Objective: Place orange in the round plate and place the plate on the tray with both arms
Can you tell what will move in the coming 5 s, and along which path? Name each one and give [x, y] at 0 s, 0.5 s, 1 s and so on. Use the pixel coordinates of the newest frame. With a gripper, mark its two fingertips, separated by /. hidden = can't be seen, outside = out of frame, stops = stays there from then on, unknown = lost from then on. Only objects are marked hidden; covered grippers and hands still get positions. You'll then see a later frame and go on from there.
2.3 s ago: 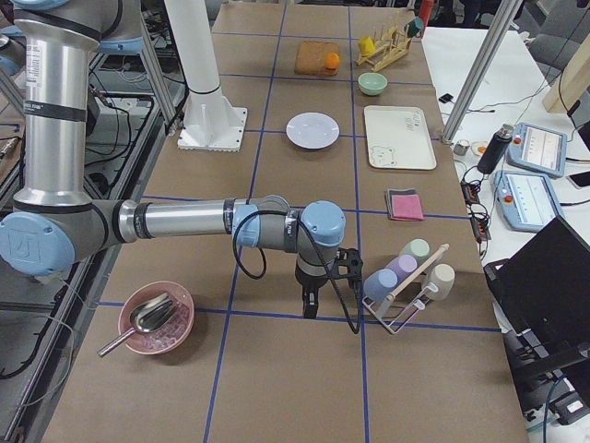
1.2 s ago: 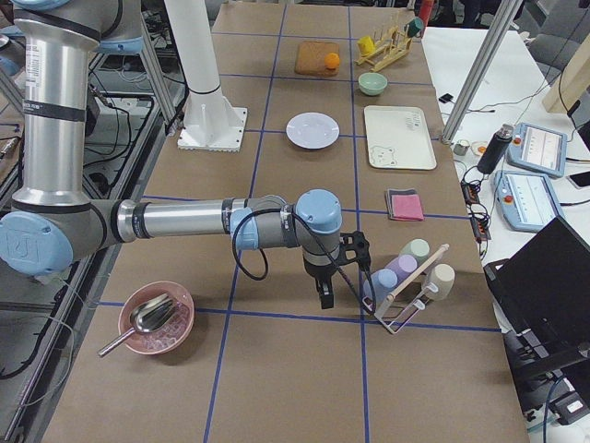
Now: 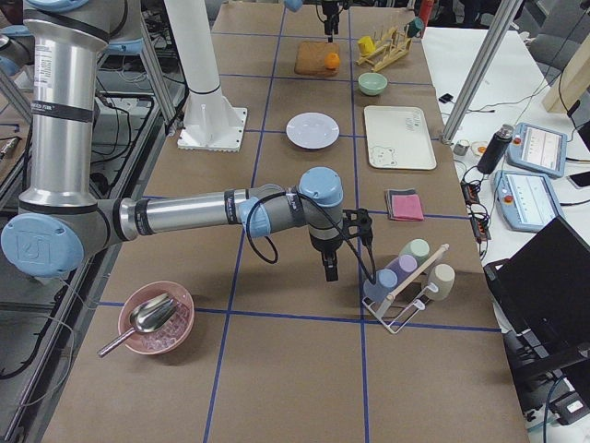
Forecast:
orange: [332, 61] [332, 61] [332, 61] [332, 61] [333, 59] [328, 80] [323, 102] [319, 123] [314, 129] stops
robot's left gripper: [335, 38]/[330, 46] [335, 49]/[330, 58] [335, 53]/[330, 64] [334, 57]/[329, 67] [335, 58]/[331, 65] [338, 71]/[335, 79] [327, 93]/[326, 102] [319, 120]/[318, 130] [316, 123]/[314, 135] [331, 98]/[327, 110] [350, 53]/[342, 64]
robot's right gripper: [328, 248]/[332, 278] [327, 249]/[332, 279] [327, 250]/[332, 279] [328, 250]/[332, 279] [328, 249]/[332, 278] [334, 238]/[337, 266] [342, 217]/[343, 243] [347, 200]/[347, 224] [349, 185]/[348, 209] [350, 159]/[344, 183] [339, 134]/[327, 156]

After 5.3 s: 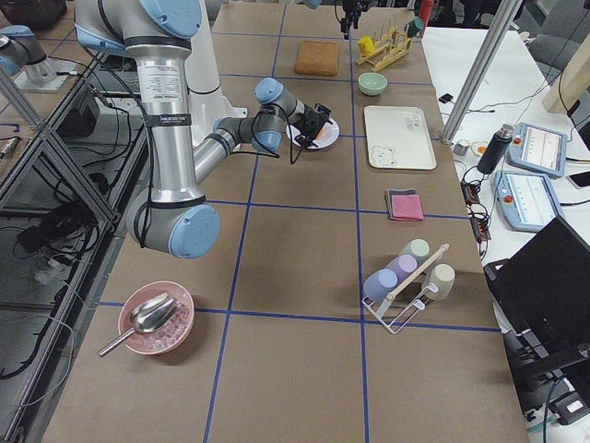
orange: [314, 129] [314, 129] [314, 129] [314, 129] [316, 129] [324, 127] [332, 126] [355, 125] [378, 125] [395, 126] [400, 128]
white round plate: [313, 130] [313, 130] [313, 130] [313, 130] [314, 130] [320, 127] [325, 125] [347, 124] [370, 123] [387, 124] [391, 127]
robot's left gripper: [354, 25]/[346, 34] outside/[343, 3] outside stops
robot's right gripper: [329, 124]/[316, 145] [315, 117]/[301, 137] [303, 120]/[290, 137] [301, 128]/[289, 143] [306, 131]/[295, 144] [306, 136]/[303, 139] [314, 131]/[312, 133] [327, 126]/[327, 127] [351, 127]/[351, 127] [379, 127]/[378, 127] [390, 131]/[390, 132]

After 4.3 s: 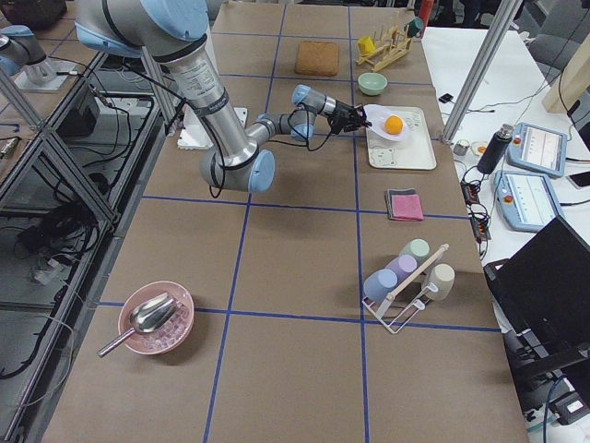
orange: [394, 125] [398, 127] [403, 130] stops
white round plate: [385, 123] [390, 126] [394, 129] [398, 131] stops
robot's right gripper: [371, 126]/[371, 127] [388, 129]/[388, 130] [387, 129]/[385, 131] [382, 114]/[369, 131] [386, 117]/[371, 136] [383, 172]/[375, 194] [353, 257]/[356, 284] [319, 288]/[326, 320] [310, 289]/[316, 322] [304, 288]/[308, 321] [302, 289]/[305, 322]

